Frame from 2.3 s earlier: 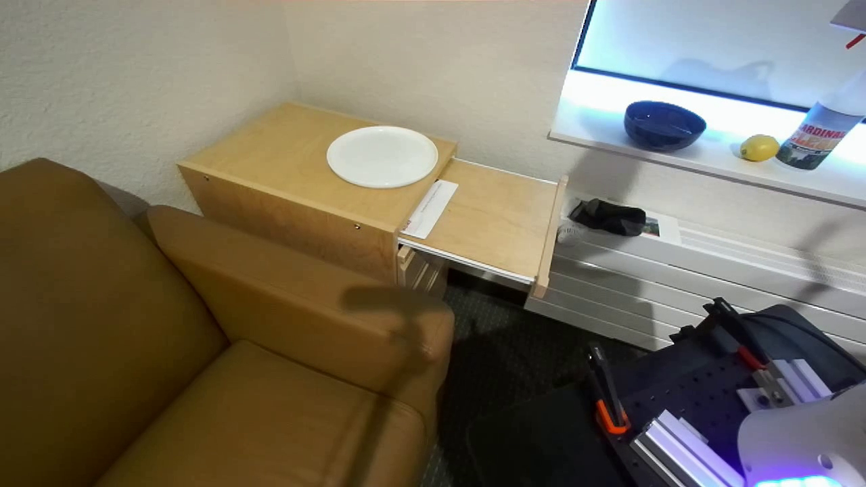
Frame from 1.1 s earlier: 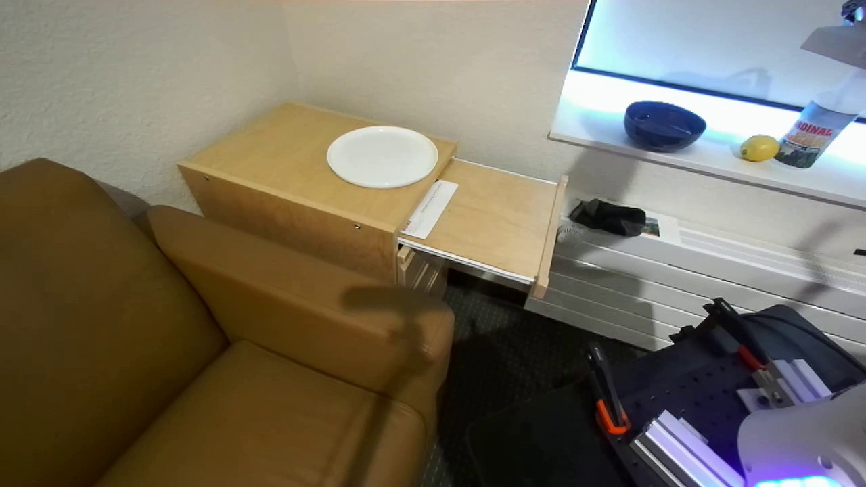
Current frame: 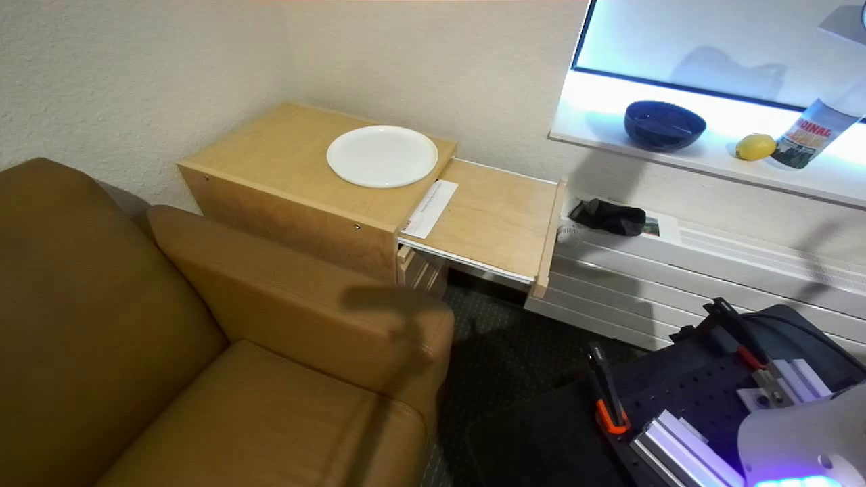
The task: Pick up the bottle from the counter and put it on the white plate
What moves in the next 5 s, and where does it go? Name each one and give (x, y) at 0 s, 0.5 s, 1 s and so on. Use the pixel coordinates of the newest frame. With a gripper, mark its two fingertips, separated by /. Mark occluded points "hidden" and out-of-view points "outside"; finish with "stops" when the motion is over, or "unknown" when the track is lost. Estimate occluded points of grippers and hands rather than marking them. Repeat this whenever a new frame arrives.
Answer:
spray bottle with red trigger: (827, 114) (838, 57) (817, 32) (793, 10) (784, 0) (673, 0) (617, 0) (547, 0) (485, 0) (453, 8) (428, 24)
yellow lemon: (755, 146) (703, 125) (705, 125) stops

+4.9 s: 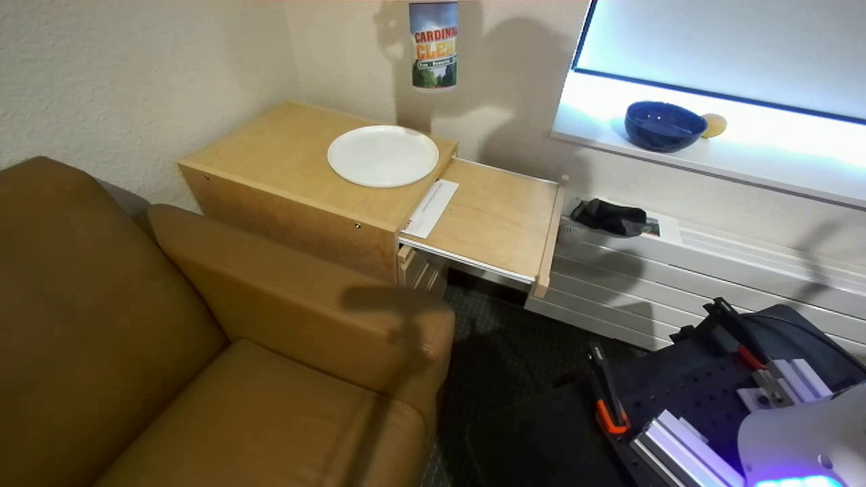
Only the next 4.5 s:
spray bottle with red trigger: (433, 22) (415, 31) (399, 44) (393, 75) (384, 82) (385, 90) (376, 92) (364, 92) (347, 95) (338, 97)
black robot gripper: outside outside outside outside (370, 11)/(384, 6) (372, 24)/(386, 17) (366, 28)/(379, 22) (348, 29)/(380, 19) (352, 23)/(396, 8) (371, 16)/(409, 0)

